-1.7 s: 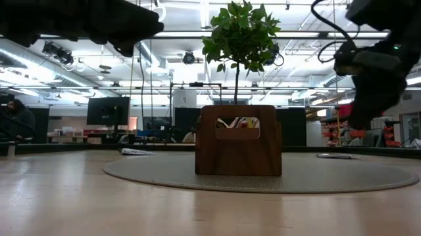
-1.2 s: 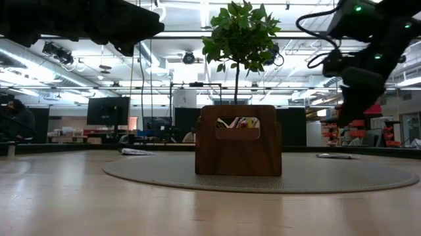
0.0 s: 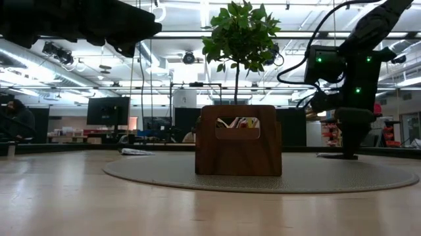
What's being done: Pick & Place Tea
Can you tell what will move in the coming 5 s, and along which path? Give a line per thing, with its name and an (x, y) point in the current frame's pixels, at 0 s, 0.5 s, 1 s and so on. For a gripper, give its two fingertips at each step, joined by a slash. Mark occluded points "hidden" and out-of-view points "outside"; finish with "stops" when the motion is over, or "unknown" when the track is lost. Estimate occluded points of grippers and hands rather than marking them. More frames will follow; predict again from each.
dark tea packet: (337, 156) (328, 151) (315, 128) (301, 91) (287, 55) (274, 38) (261, 34) (248, 30) (239, 26) (235, 27) (235, 31)
robot's left gripper: (161, 27)/(155, 20) (161, 28)/(155, 20) (161, 30)/(155, 21) (162, 35)/(158, 21) (165, 31)/(161, 15) (205, 11)/outside (220, 25)/(221, 5) (220, 27)/(222, 8) (220, 30)/(222, 11) (221, 23)/(221, 22) (214, 32)/(214, 32)
robot's right gripper: (348, 162)/(348, 161) (342, 157)/(342, 157) (329, 132)/(329, 132) (318, 101)/(318, 101) (304, 59)/(304, 59) (285, 55)/(285, 55) (276, 48)/(276, 48) (265, 36)/(265, 36) (255, 35)/(255, 35) (252, 29)/(252, 29) (268, 10)/(267, 6)

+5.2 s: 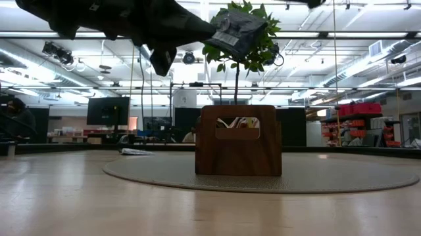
dark tea packet: (236, 32) (234, 41) (234, 41) (234, 42) (238, 47) (246, 53) (248, 59) (251, 96) (256, 105) (262, 106) (262, 110)
wooden tea box: (238, 140) (238, 140) (238, 140) (238, 140) (238, 140) (238, 140) (238, 140) (238, 140) (235, 140) (231, 140) (230, 140)
robot's left gripper: (213, 32)/(213, 32) (214, 39)/(214, 39) (216, 38)/(216, 38) (215, 39)/(215, 39) (209, 39)/(209, 36) (189, 13)/(184, 2) outside outside stops
robot's right gripper: outside (263, 1)/(256, 24) (253, 7)/(247, 28) (241, 16)/(238, 27) (246, 22)/(245, 22) (258, 35)/(258, 35) (267, 32)/(267, 32) (270, 78)/(270, 78) (288, 87)/(288, 87) (278, 79)/(278, 79) (276, 75)/(267, 70)

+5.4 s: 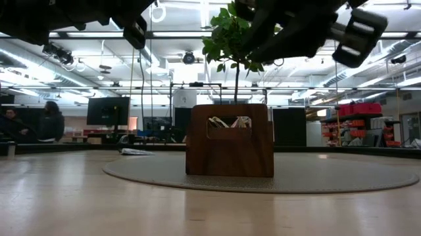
robot's left gripper: outside outside outside outside (167, 4)/outside (167, 9)/outside (166, 17)/(160, 7) (165, 19)/(160, 9) stops
robot's right gripper: (258, 59)/(244, 51) (279, 39)/(260, 40) (361, 22)/(335, 45) outside outside outside outside outside outside outside outside

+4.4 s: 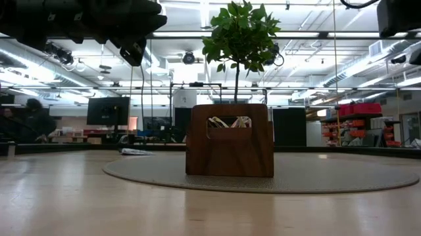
dark tea packet: hidden hidden hidden hidden hidden hidden (295, 54) (248, 48) (212, 41) (197, 34) (197, 38)
robot's left gripper: (166, 19)/(160, 10) (165, 21)/(160, 12) (165, 21)/(160, 12) (165, 22)/(160, 13) (165, 22)/(160, 13) (165, 22)/(160, 10) (164, 4)/outside (171, 18)/(169, 7) (175, 34)/(170, 8) (178, 40)/(175, 18) (194, 44)/(194, 24)
robot's right gripper: outside outside outside outside outside (353, 71)/(353, 71) (281, 49)/(281, 49) (237, 38)/(237, 38) (214, 40)/(214, 40) (199, 30)/(199, 30) (196, 32)/(196, 32)

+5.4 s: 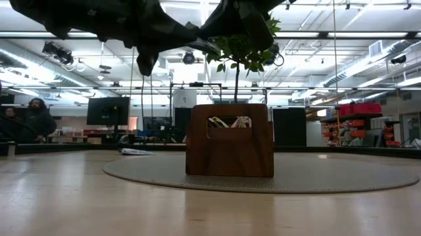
dark tea packet: (199, 40) (191, 44) (184, 47) (180, 46) (181, 46) (181, 45) (185, 42) (189, 38) (213, 59) (237, 61) (243, 72)
robot's left gripper: (195, 39)/(195, 36) (188, 47)/(188, 47) (177, 54)/(177, 54) (174, 48)/(174, 48) (177, 46)/(177, 46) (176, 49)/(176, 49) (176, 48)/(177, 47) (155, 29)/(151, 20) outside outside (135, 7)/outside
robot's right gripper: (201, 35)/(201, 35) (214, 18)/(213, 15) (212, 6)/(208, 7) (196, 7)/(191, 12) (184, 24)/(179, 26) (186, 30)/(183, 31) (186, 31)/(186, 31) (194, 19)/(194, 19) (211, 31)/(211, 31) (251, 15)/(251, 15) (268, 48)/(268, 48)

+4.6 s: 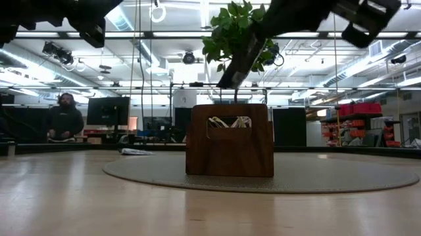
dark tea packet: (241, 60) (244, 74) (246, 88) (251, 101) (242, 132) stops
robot's left gripper: outside (135, 6)/outside (135, 10)/outside (135, 12)/outside (135, 14)/outside (140, 31)/(133, 19) (150, 61)/(150, 50) (151, 80)/(153, 70) (136, 117)/(142, 110) (130, 121)/(137, 115) (124, 126)/(131, 121)
robot's right gripper: (260, 32)/(260, 32) (269, 49)/(269, 49) (265, 64)/(265, 64) (262, 77)/(262, 77) (261, 79)/(252, 74) (233, 35)/(226, 34) (259, 7)/(250, 15) (288, 15)/(282, 22) (295, 33)/(290, 39) (295, 43)/(290, 49) (293, 53)/(288, 58)

